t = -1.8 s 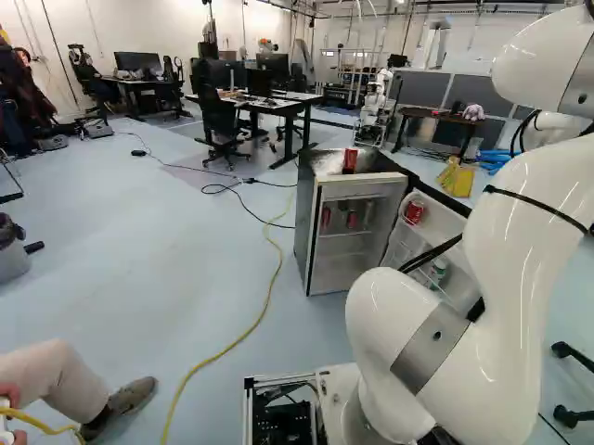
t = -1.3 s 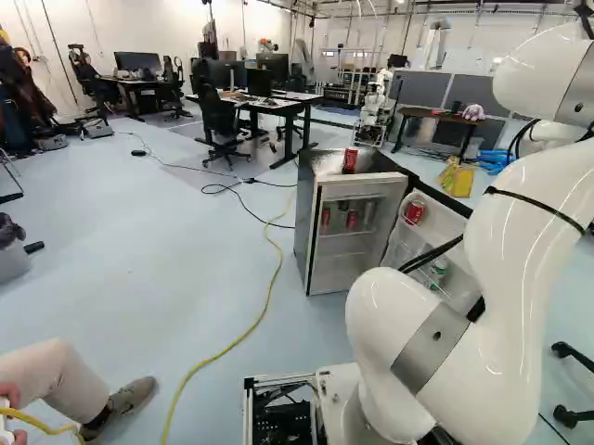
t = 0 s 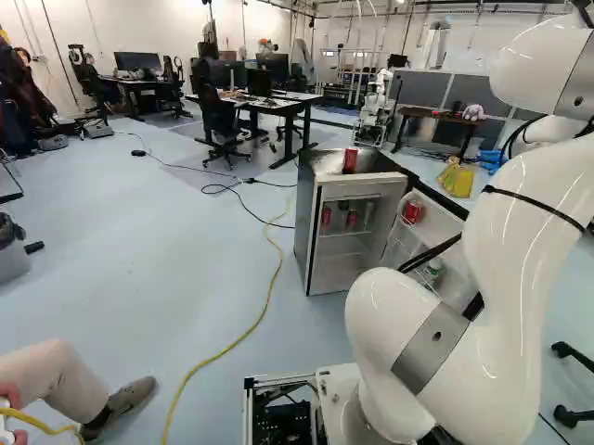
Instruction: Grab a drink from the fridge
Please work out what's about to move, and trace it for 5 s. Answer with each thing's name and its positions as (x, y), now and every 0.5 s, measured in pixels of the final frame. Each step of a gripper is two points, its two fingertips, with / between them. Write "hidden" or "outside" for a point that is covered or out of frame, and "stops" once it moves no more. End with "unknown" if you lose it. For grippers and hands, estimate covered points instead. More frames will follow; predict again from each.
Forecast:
black mini fridge door: (434, 253) (430, 255) (425, 256) (420, 257) (413, 258) (405, 259) (395, 260) (386, 259) (377, 259) (370, 258) (367, 255)
robot's right gripper: (478, 227)/(524, 253) (472, 227)/(517, 253) (464, 228)/(509, 254) (455, 229)/(500, 254) (444, 230)/(489, 255) (432, 232)/(477, 256) (419, 234)/(464, 258) (406, 235)/(451, 258) (392, 237)/(437, 258) (376, 236)/(421, 254) (364, 231)/(406, 245)

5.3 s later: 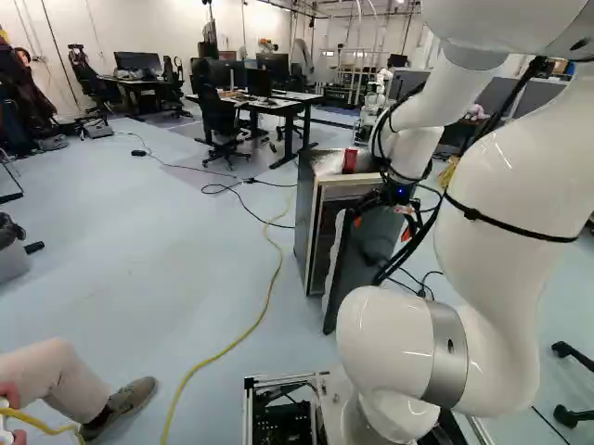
black mini fridge door: (365, 254) (363, 251) (362, 248) (361, 245) (359, 242) stops
robot's right gripper: (358, 227)/(400, 240) (350, 221)/(390, 232) (344, 215)/(382, 225) (338, 209)/(374, 217) (333, 204)/(368, 211) (332, 206)/(367, 213) (332, 208)/(366, 215) (332, 204)/(366, 211) (333, 201)/(366, 207) (333, 199)/(366, 205) (332, 204)/(367, 211)

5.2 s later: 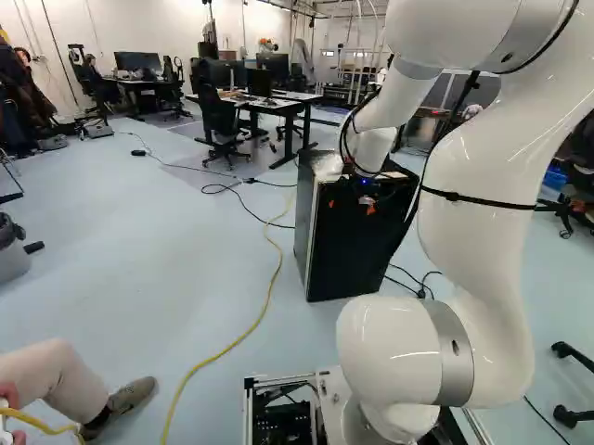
robot's right gripper: (332, 207)/(367, 213) (332, 204)/(368, 211) (334, 193)/(370, 199) (338, 175)/(374, 181) (338, 159)/(374, 163) (335, 157)/(370, 159) (333, 161)/(367, 163) (333, 161)/(366, 164) (335, 161)/(366, 164) stops

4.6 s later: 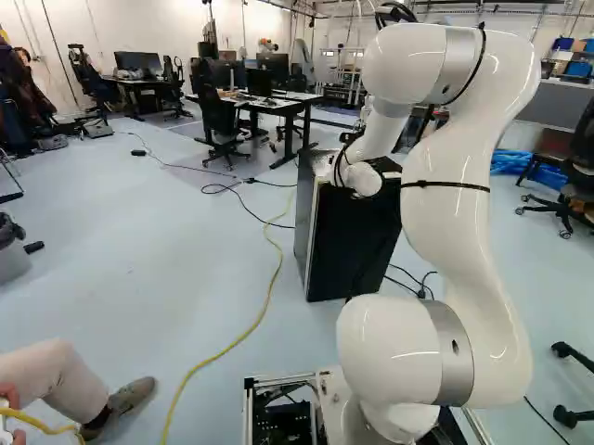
red soda can: hidden hidden hidden hidden hidden hidden hidden hidden hidden (331, 177) (328, 190)
robot's right gripper: (336, 158)/(366, 160) (339, 157)/(362, 160) (345, 158)/(355, 158) (346, 152)/(356, 153) (347, 146)/(357, 147) (346, 146)/(356, 147) (342, 148)/(353, 148) (336, 152)/(347, 153) (329, 163)/(340, 164) (323, 178)/(336, 178) (320, 191)/(333, 191)

